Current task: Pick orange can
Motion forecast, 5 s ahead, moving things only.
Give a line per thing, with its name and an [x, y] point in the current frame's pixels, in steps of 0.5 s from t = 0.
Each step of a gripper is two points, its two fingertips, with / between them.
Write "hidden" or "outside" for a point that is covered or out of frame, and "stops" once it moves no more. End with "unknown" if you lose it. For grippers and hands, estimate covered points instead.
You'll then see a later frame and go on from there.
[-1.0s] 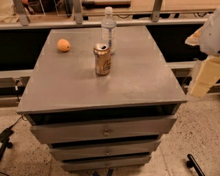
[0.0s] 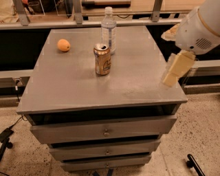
robot gripper: [164, 87]/[162, 37] [146, 82]/[146, 32] [139, 80]/[141, 31] [132, 79]/[135, 34] [119, 78]/[125, 38] [111, 78]/[117, 42] [104, 76]/[112, 45] [101, 74]/[109, 44] [98, 71]/[107, 43] [98, 68]/[107, 42] [97, 66]/[103, 42]

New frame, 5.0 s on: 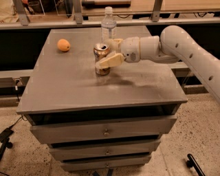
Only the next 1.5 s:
orange soda can: [102, 59] [102, 58] [101, 56] [91, 47]
robot gripper: [97, 66]/[103, 42] [96, 61]/[101, 45] [95, 59]/[99, 45] [85, 50]/[90, 35]

